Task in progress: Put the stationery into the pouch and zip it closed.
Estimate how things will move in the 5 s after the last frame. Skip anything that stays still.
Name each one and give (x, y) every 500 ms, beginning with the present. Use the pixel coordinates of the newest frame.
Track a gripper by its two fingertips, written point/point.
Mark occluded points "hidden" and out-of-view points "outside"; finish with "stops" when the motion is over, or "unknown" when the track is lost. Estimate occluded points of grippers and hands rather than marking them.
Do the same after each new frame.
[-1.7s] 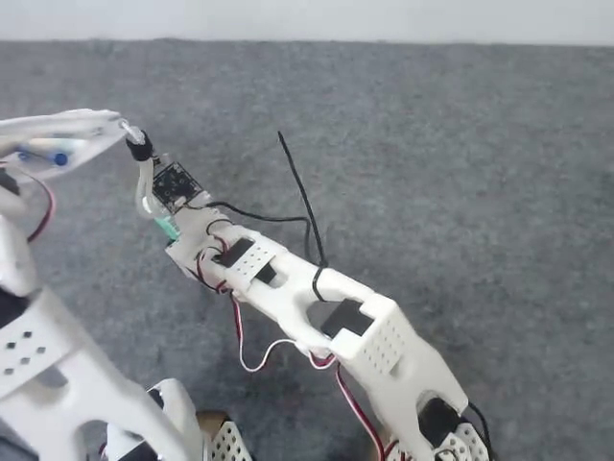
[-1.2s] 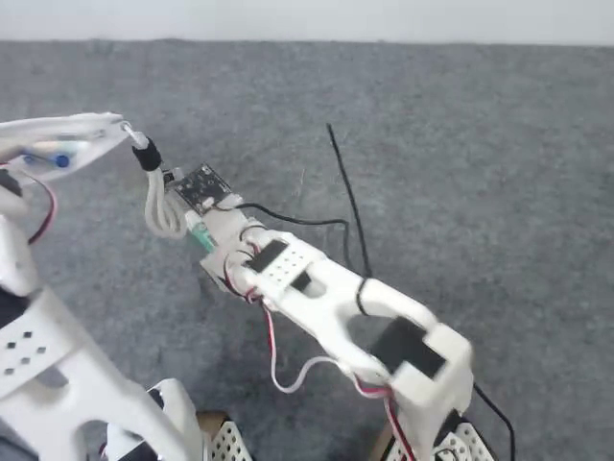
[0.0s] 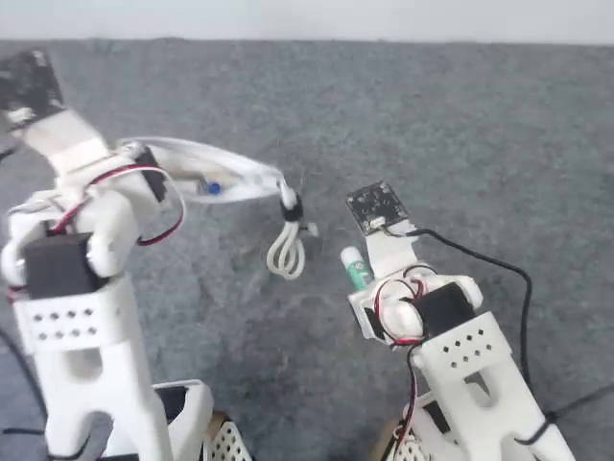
green and white glue stick: (363, 279) (374, 294) (385, 310) (389, 320) (388, 321) (387, 318) (379, 289) (335, 243) (285, 197) (244, 175) (203, 170)
coiled white cable with black strap: (288, 238) (283, 240) (277, 243) (274, 244) (274, 244) (274, 244) (274, 244) (274, 244) (274, 244) hidden hidden
left gripper: (146, 182)/(152, 175) (147, 187)/(152, 180) (148, 192)/(153, 184) stops
right gripper: (348, 278)/(369, 266) (358, 288)/(378, 277) (367, 298)/(386, 288) (371, 303)/(390, 294) (370, 304)/(389, 295) (369, 300)/(388, 291) (361, 278)/(383, 268) (315, 239)/(339, 223) (262, 192)/(292, 172) (221, 169)/(253, 148) (182, 163)/(211, 142)

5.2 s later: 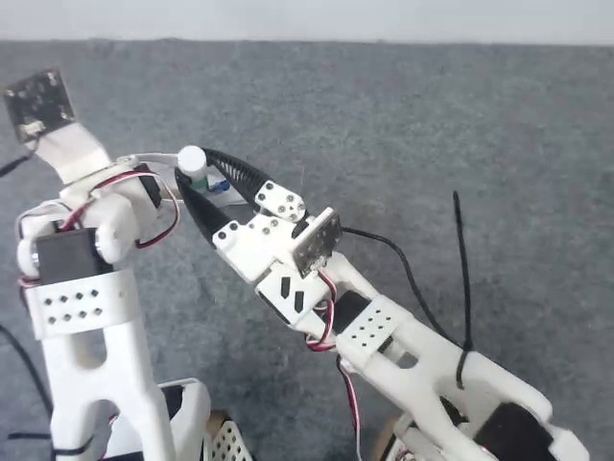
translucent white zipper pouch: (194, 181) (195, 179) (193, 182) (192, 183) (192, 183) (192, 183) (192, 183) (192, 183) (197, 193) (225, 199) (271, 210)
green and white glue stick: (197, 174) (206, 176) (194, 189) (189, 194) (189, 194) (189, 194) (189, 194) (189, 194) (193, 198) (224, 198) (274, 220)
coiled white cable with black strap: hidden hidden (274, 242) (274, 242) (276, 241) (276, 240) (272, 242) (267, 245) (275, 265) (278, 312) (281, 337)
left gripper: (149, 195)/(153, 187) (151, 193)/(156, 185) (150, 194)/(155, 186) (150, 194)/(154, 186) (149, 195)/(154, 187) (149, 195)/(153, 187) (149, 195)/(153, 187) (149, 195)/(153, 187) (158, 194)/(164, 187) (209, 186)/(217, 184) (259, 201)/(276, 208)
right gripper: (176, 168)/(203, 148) (191, 171)/(213, 151) (216, 183)/(227, 174) (234, 203)/(241, 198) (253, 235)/(271, 220) (262, 228)/(286, 212) (260, 213)/(282, 201) (256, 213)/(276, 200) (256, 239)/(274, 225) (250, 294)/(271, 273) (249, 323)/(274, 297)

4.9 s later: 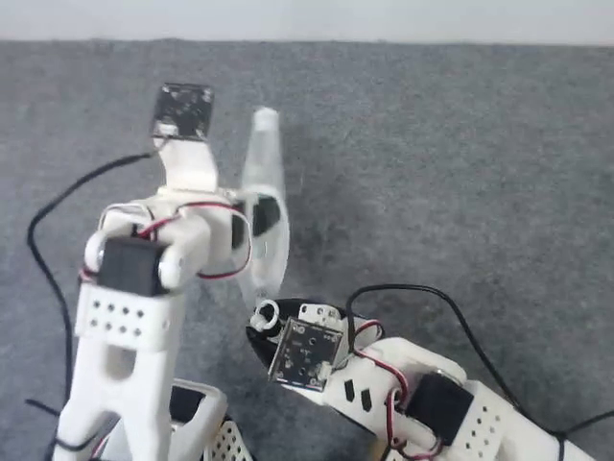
translucent white zipper pouch: (263, 206) (303, 227) (336, 228) (352, 225) (358, 227) (358, 205) (358, 184) (359, 181) (355, 197) (351, 197) (349, 189)
green and white glue stick: (266, 219) (305, 226) (334, 222) hidden hidden hidden hidden hidden hidden hidden hidden
coiled white cable with black strap: (278, 339) (291, 327) (319, 305) (338, 298) (342, 303) (343, 288) (369, 242) (386, 218) (383, 225) (370, 234) (370, 234)
left gripper: (267, 201)/(275, 203) (227, 204)/(281, 227) (213, 214)/(282, 248) (236, 232)/(302, 270) (281, 238)/(322, 273) (309, 230)/(324, 245) (314, 221)/(322, 226) (314, 218)/(322, 224) (312, 219)/(346, 239) (318, 206)/(343, 230) (320, 202)/(332, 212)
right gripper: (247, 327)/(272, 301) (260, 305)/(285, 283) (292, 277)/(319, 260) (316, 271)/(343, 254) (321, 278)/(349, 260) (327, 251)/(355, 237) (342, 205)/(368, 194) (350, 184)/(374, 173) (347, 191)/(369, 181) (335, 202)/(358, 190) (335, 202)/(358, 190)

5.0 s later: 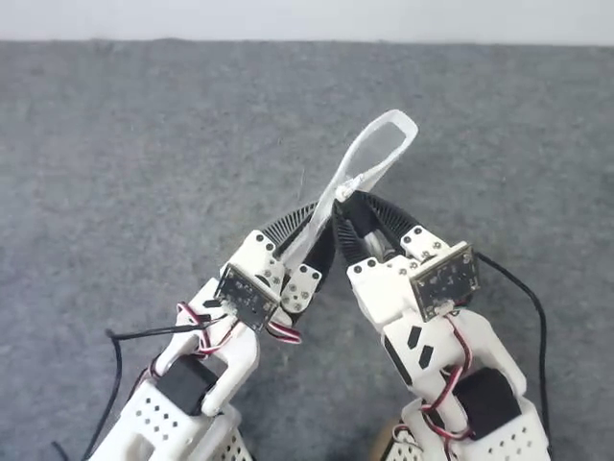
translucent white zipper pouch: (349, 189) (346, 188) (343, 183) (340, 178) (333, 171) (335, 172) (337, 174) (338, 176) (338, 178) (338, 180) (338, 184)
coiled white cable with black strap: (370, 234) (382, 216) (386, 204) (388, 192) (372, 172) (383, 119) (394, 100) (386, 172) (367, 233) (361, 238) (360, 236)
left gripper: (320, 202)/(332, 212) (316, 199)/(331, 206) (314, 197)/(328, 204) (312, 194)/(326, 202) (305, 192)/(320, 199) (308, 196)/(322, 203) stops
right gripper: (335, 202)/(358, 190) (347, 182)/(370, 172) (357, 165)/(378, 154) (363, 148)/(382, 137) (350, 123)/(365, 114) (366, 96)/(382, 86) (395, 93)/(414, 81) (374, 175)/(399, 160) (338, 241)/(374, 217) (332, 220)/(366, 203) (333, 202)/(359, 189)

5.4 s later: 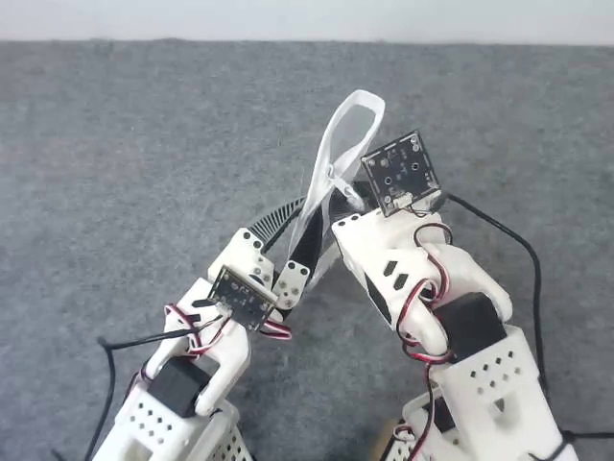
translucent white zipper pouch: (338, 187) (329, 183) (319, 179) (359, 147) (356, 155) (337, 181) (319, 209) (299, 205) (290, 219) (296, 220) (286, 221)
green and white glue stick: hidden hidden hidden (366, 113) (348, 132) (320, 150) (291, 168) (302, 165) (294, 180) (302, 182) (296, 181)
coiled white cable with black strap: (360, 236) (352, 213) (345, 189) (396, 133) (390, 152) (371, 195) (353, 240) (351, 262) (338, 281) stops
left gripper: (308, 196)/(321, 204) (303, 192)/(317, 199) (297, 189)/(312, 195) (308, 202)/(315, 206) (307, 205)/(324, 215) (297, 202)/(327, 219) (285, 198)/(327, 223) (249, 199)/(306, 224) (256, 228)/(318, 277) (258, 223)/(307, 255) (254, 209)/(291, 230)
right gripper: (334, 191)/(353, 181) (335, 155)/(351, 144) (336, 120)/(350, 107) (390, 59)/(401, 49) (371, 85)/(387, 74) (339, 131)/(357, 117) (309, 175)/(328, 158) (303, 188)/(322, 174) (285, 207)/(305, 193) (290, 210)/(310, 195) (289, 214)/(310, 199)

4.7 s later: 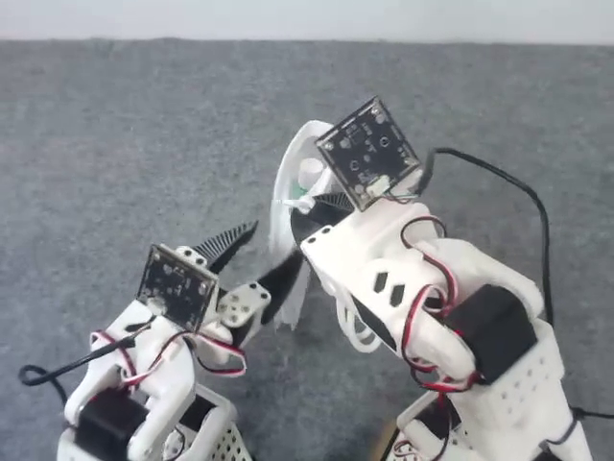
translucent white zipper pouch: (298, 221) (282, 221) (282, 220) (285, 218) (288, 215) (285, 216) (283, 214) (281, 216) (279, 223) (277, 230) (272, 229)
green and white glue stick: (306, 183) (293, 181) hidden hidden (300, 197) (298, 199) hidden hidden hidden (286, 198) hidden
coiled white cable with black strap: (345, 286) (336, 279) (326, 254) (341, 239) (355, 223) (348, 287) (341, 336) (337, 343) (335, 331) (334, 319) (334, 319)
left gripper: (258, 221)/(303, 247) (252, 206)/(285, 222) (254, 207)/(277, 210) (257, 207)/(278, 210) (261, 207)/(279, 210) (255, 216)/(274, 219) (252, 220)/(270, 229) (251, 220)/(270, 236) (251, 219)/(272, 241) (251, 217)/(274, 246) (244, 220)/(268, 230)
right gripper: (292, 211)/(312, 196) (286, 208)/(307, 193) (283, 179)/(302, 166) (299, 167)/(317, 154) (316, 155)/(332, 142) (294, 218)/(313, 203) (275, 269)/(295, 250) (268, 276)/(289, 256) (268, 260)/(289, 242) (268, 244)/(290, 228) (268, 246)/(290, 230)

